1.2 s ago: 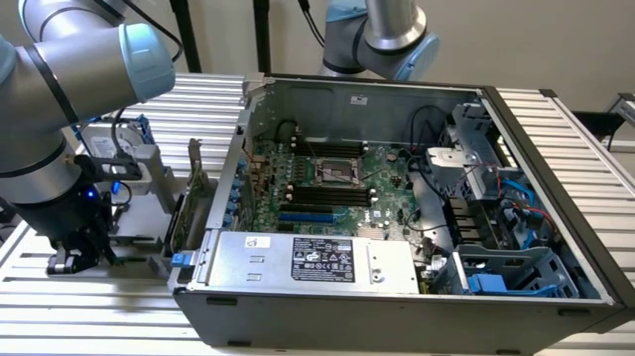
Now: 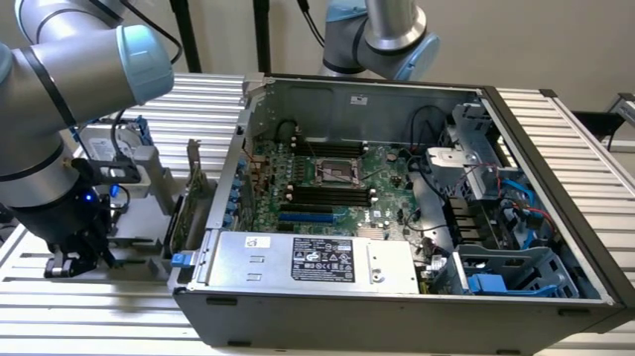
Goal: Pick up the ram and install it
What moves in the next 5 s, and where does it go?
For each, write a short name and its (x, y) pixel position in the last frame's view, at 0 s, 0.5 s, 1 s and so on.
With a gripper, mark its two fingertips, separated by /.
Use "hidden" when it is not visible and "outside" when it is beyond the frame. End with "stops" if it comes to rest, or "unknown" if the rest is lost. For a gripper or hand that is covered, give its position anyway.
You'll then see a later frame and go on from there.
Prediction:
green RAM stick: (101, 261) (101, 261) (101, 261) (101, 261) (101, 261) (101, 260) (98, 259) (94, 256) (88, 250) (79, 242) (73, 234)
gripper: (104, 262)/(103, 265) (104, 263)/(103, 265) (104, 263)/(103, 265) (104, 262)/(103, 264) (104, 261)/(103, 264) (104, 260)/(103, 263) (103, 259)/(102, 261) (101, 256)/(100, 258) (97, 251)/(96, 253) (90, 242)/(89, 244) (84, 233)/(82, 235)

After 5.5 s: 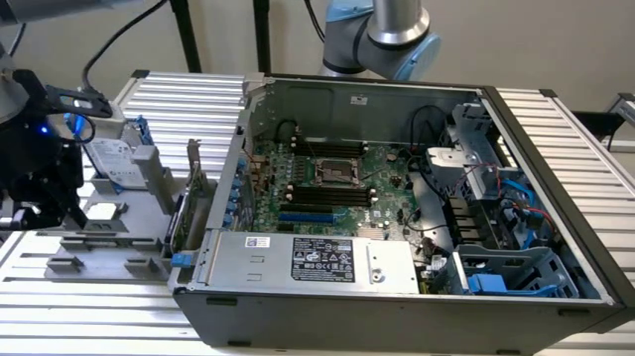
green RAM stick: (67, 224) (64, 214) (66, 202) (78, 191) (91, 180) (104, 171) (122, 164) (142, 158) (163, 154) (184, 151) (205, 150)
gripper: (78, 222)/(76, 225) (73, 212)/(72, 214) (73, 200)/(72, 202) (84, 188)/(83, 190) (98, 176)/(97, 179) (115, 166)/(113, 169) (133, 159)/(132, 162) (153, 154)/(152, 156) (174, 148)/(173, 151) (196, 146)/(196, 149) (219, 146)/(218, 149)

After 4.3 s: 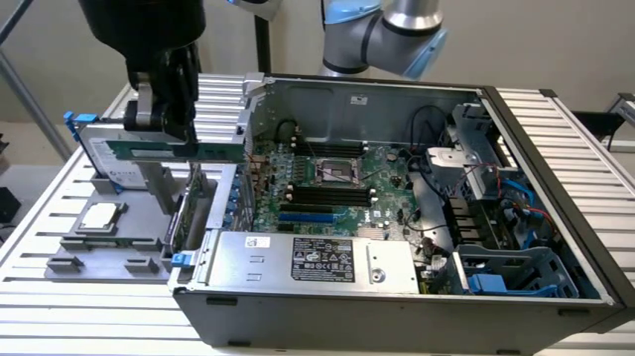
green RAM stick: (176, 151) (196, 151) (217, 150) (238, 149) (259, 149) (275, 145) (289, 140) (300, 135) (309, 130) (317, 125) (325, 122)
gripper: (187, 147)/(187, 149) (210, 146)/(209, 148) (233, 146)/(232, 149) (254, 146)/(254, 149) (271, 145)/(271, 148) (285, 142)/(285, 144) (299, 137)/(299, 139) (309, 132)/(309, 134) (317, 127)/(317, 129) (325, 122)/(326, 124) (333, 119)/(333, 121)

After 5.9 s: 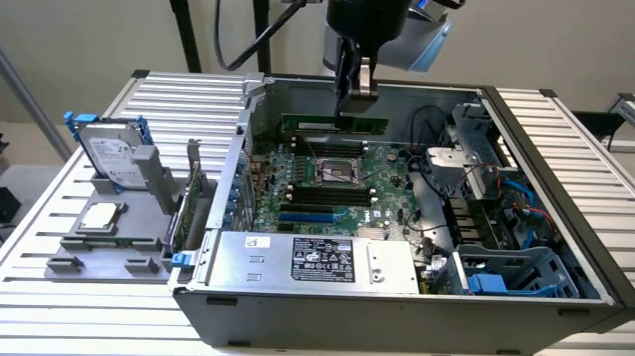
green RAM stick: (334, 125) (340, 127) (342, 128) (342, 129) (342, 129) (341, 130) (340, 130) (339, 130) (338, 131) (338, 136) (337, 140)
gripper: (342, 121)/(342, 123) (348, 124)/(348, 126) (349, 126)/(349, 128) (349, 126)/(350, 128) (349, 126)/(350, 128) (349, 127)/(349, 129) (348, 126)/(348, 128) (346, 127)/(346, 129) (345, 129)/(345, 130) (344, 133)/(344, 135) (343, 138)/(343, 140)

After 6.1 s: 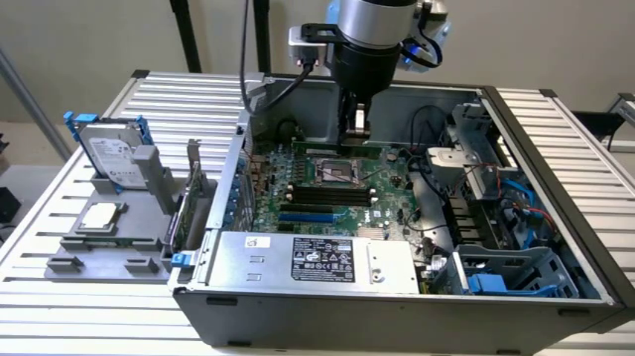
green RAM stick: (336, 150) (336, 154) (336, 158) (336, 162) (336, 166) (336, 171) (336, 175) (336, 179) (335, 183) stops
gripper: (342, 149)/(343, 151) (342, 154)/(342, 155) (342, 158)/(342, 160) (342, 162)/(342, 164) (342, 166)/(342, 167) (342, 170)/(342, 171) (341, 174)/(342, 175) (341, 178)/(341, 179) (341, 181)/(341, 183) stops

